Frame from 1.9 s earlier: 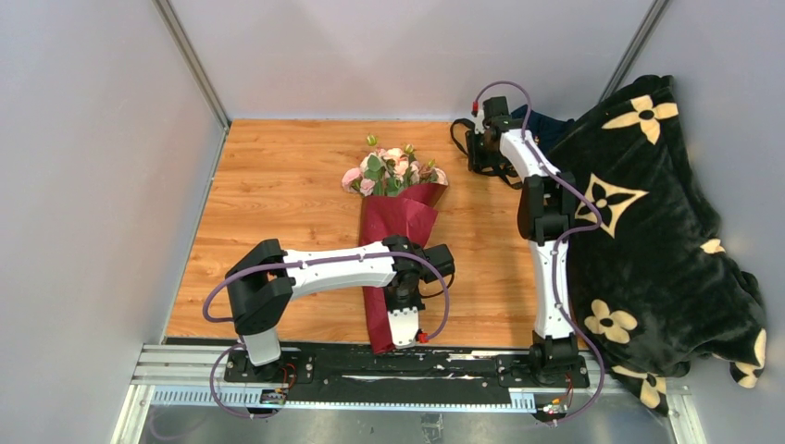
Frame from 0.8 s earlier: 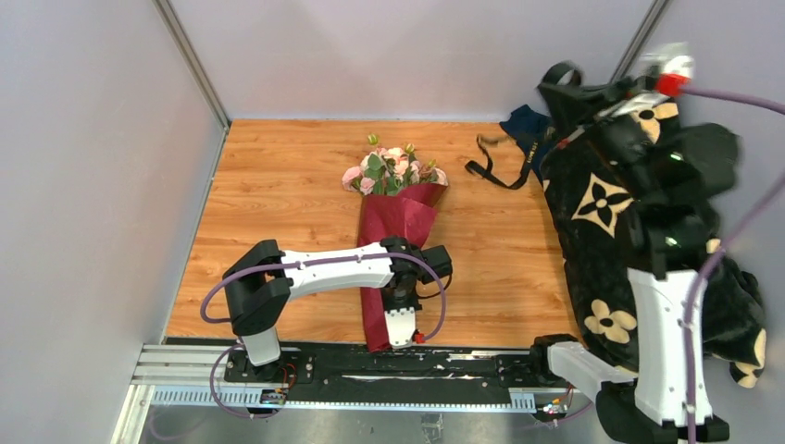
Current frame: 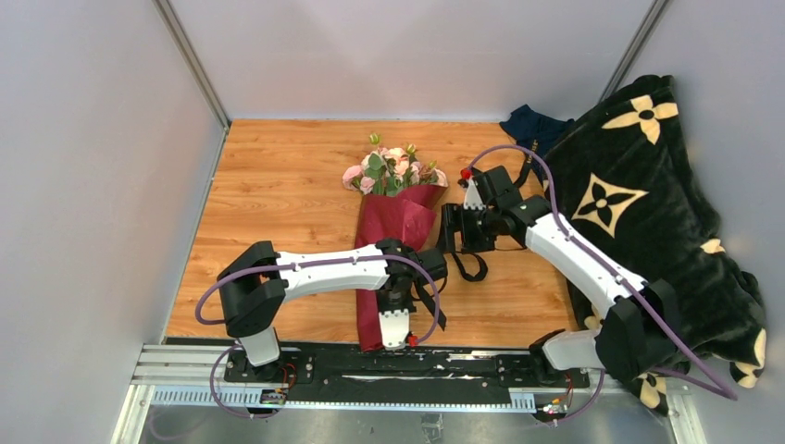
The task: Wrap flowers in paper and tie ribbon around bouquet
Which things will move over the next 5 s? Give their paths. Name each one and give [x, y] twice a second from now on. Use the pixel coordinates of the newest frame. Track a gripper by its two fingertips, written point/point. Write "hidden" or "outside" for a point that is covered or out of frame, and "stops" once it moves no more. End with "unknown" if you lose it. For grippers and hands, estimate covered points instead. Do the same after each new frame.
flower bouquet in red paper: [391, 224] [390, 224] [389, 224] [387, 220] [384, 216] [383, 215] [382, 212] [382, 211] [383, 212] [388, 222] [393, 234]
black printed ribbon: [476, 245] [476, 245] [476, 245] [476, 245] [476, 245] [474, 245] [463, 247] [447, 248] [431, 248] [432, 239] [434, 230]
robot's left gripper: [390, 288]/[390, 288] [389, 288]/[389, 288] [389, 288]/[389, 288] [422, 276]/[397, 282] [447, 286]/[426, 301] [428, 297]/[416, 305] [390, 340]/[390, 340] [292, 325]/[292, 325] [259, 264]/[259, 264] [276, 159]/[276, 159] [388, 218]/[388, 218]
robot's right gripper: [435, 253]/[460, 252] [405, 232]/[424, 238] [400, 240]/[406, 243] [397, 233]/[397, 233] [389, 223]/[389, 223] [390, 223]/[390, 223] [391, 217]/[391, 217] [391, 206]/[391, 206] [394, 205]/[394, 205] [408, 238]/[408, 238] [409, 255]/[410, 255]

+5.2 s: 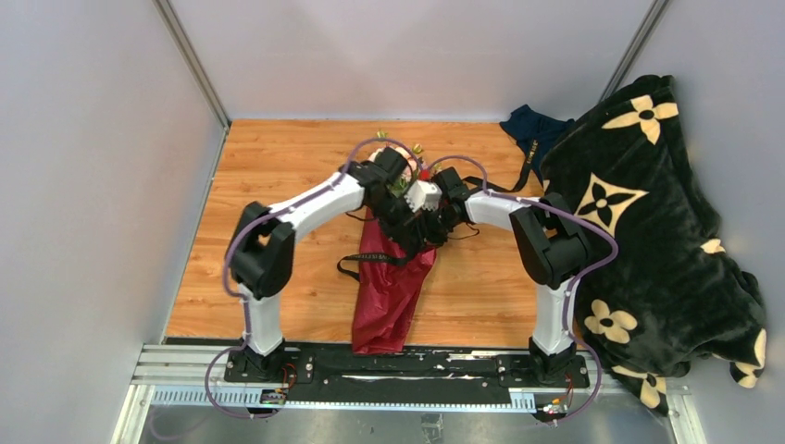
black printed ribbon: [435, 227] [438, 228] [436, 228] [433, 231] [424, 245] [411, 254] [403, 265] [402, 267] [401, 266] [387, 268] [379, 268]
robot's left gripper: [408, 244]/[408, 244] [426, 251]/[426, 251] [423, 260]/[423, 260] [423, 260]/[423, 260] [429, 240]/[429, 240] [428, 242]/[428, 242] [423, 237]/[423, 237] stops
robot's right gripper: [408, 253]/[412, 254] [437, 218]/[450, 222] [464, 164]/[480, 172] [466, 183]/[466, 183] [503, 231]/[503, 231] [429, 236]/[429, 236] [381, 274]/[391, 254] [445, 297]/[471, 289] [451, 287]/[451, 287] [363, 242]/[363, 242] [370, 243]/[377, 227]

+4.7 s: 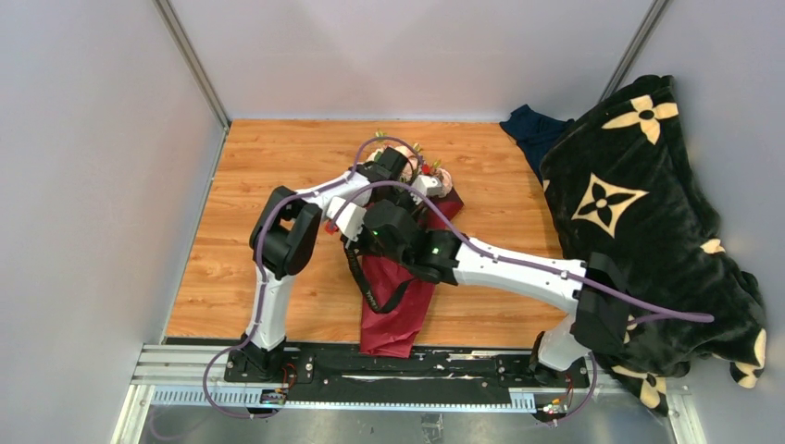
robot's left gripper: [418, 235]/[418, 235] [424, 240]/[424, 240] [423, 239]/[423, 239] [423, 239]/[423, 239] [423, 239]/[423, 239] [424, 241]/[424, 241] [395, 209]/[403, 231] [325, 246]/[339, 263] [343, 228]/[343, 228] [350, 178]/[367, 202] [313, 256]/[330, 279]
robot's right gripper: [357, 232]/[361, 224] [400, 245]/[405, 237] [436, 231]/[441, 228] [425, 226]/[430, 224] [424, 228]/[428, 226] [428, 223]/[428, 223] [435, 239]/[435, 239] stops

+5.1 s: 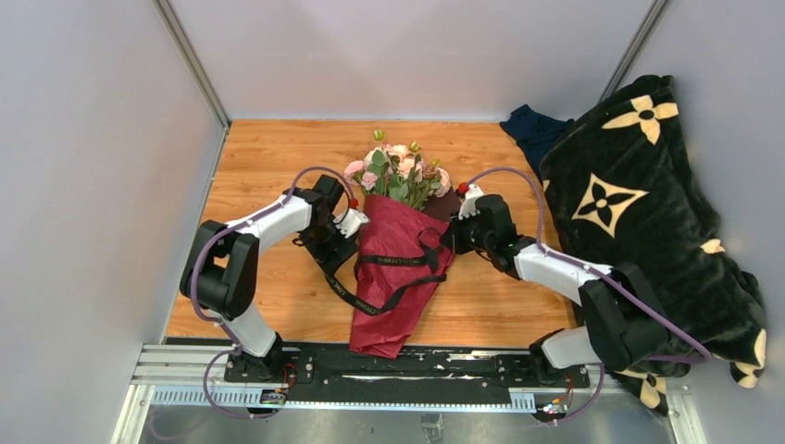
black printed ribbon: [385, 269] [385, 269] [386, 269] [396, 255] [404, 250] [403, 252] [403, 248] [403, 245] [403, 243] [405, 246] [405, 253]
robot's left gripper: [317, 254]/[333, 275] [323, 261]/[337, 271] [335, 267]/[335, 267] [388, 158]/[388, 158] [389, 190]/[397, 216] [401, 243]/[395, 273] [402, 251]/[402, 251] [400, 231]/[400, 231] [402, 221]/[402, 221] [403, 223]/[403, 223] [400, 229]/[400, 229]
robot's right gripper: [440, 239]/[440, 239] [441, 240]/[441, 240] [442, 240]/[442, 240] [442, 240]/[442, 240] [444, 235]/[444, 235] [438, 226]/[438, 226] [435, 234]/[435, 234] [410, 268]/[410, 268] [419, 266]/[429, 259] [428, 235]/[429, 234] [418, 262]/[421, 261]

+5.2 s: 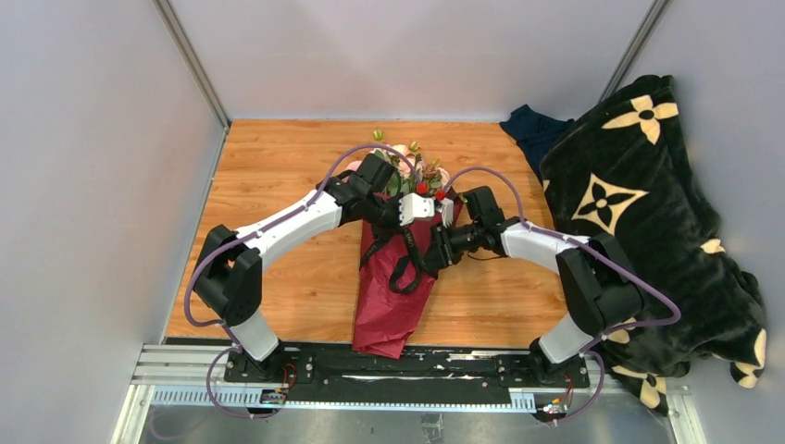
black printed ribbon: [405, 255] [400, 257] [397, 257] [394, 253] [392, 258] [389, 263] [396, 263] [396, 261] [398, 256] [402, 247] [406, 245]
robot's left gripper: [402, 232]/[402, 232] [399, 238]/[399, 238] [399, 244]/[399, 244] [391, 228]/[391, 228] [385, 230]/[385, 230] [389, 237]/[389, 237] [398, 222]/[398, 222] [398, 217]/[398, 217] [401, 220]/[401, 220] [398, 232]/[398, 232] [389, 257]/[389, 257]
robot's right gripper: [418, 269]/[422, 267] [411, 279]/[415, 273] [406, 288]/[411, 283] [402, 273]/[407, 269] [403, 274]/[407, 267] [401, 285]/[404, 278] [416, 266]/[419, 263] [404, 275]/[404, 275] [401, 265]/[401, 265] [403, 234]/[403, 234] [428, 259]/[428, 259]

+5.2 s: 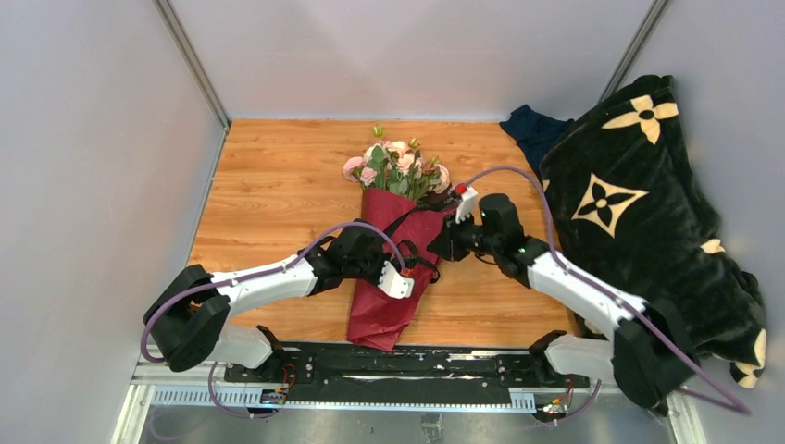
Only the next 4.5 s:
black printed ribbon: [407, 245] [407, 245] [403, 253] [400, 256] [400, 256] [400, 255] [395, 251] [393, 251] [389, 257] [373, 259]
robot's left gripper: [388, 259]/[388, 259] [387, 257]/[387, 257] [398, 233]/[389, 268] [395, 232]/[411, 250] [389, 231]/[399, 241] [398, 239]/[398, 239] [311, 214]/[311, 214] [265, 259]/[265, 259] [285, 266]/[292, 280] [372, 184]/[376, 219]
robot's right gripper: [427, 247]/[428, 246] [411, 254]/[416, 251] [417, 253]/[417, 253] [416, 252]/[416, 252] [413, 250]/[413, 250] [412, 250]/[412, 250] [498, 227]/[498, 227] [534, 240]/[534, 240] [516, 212]/[516, 212] [441, 173]/[441, 173]

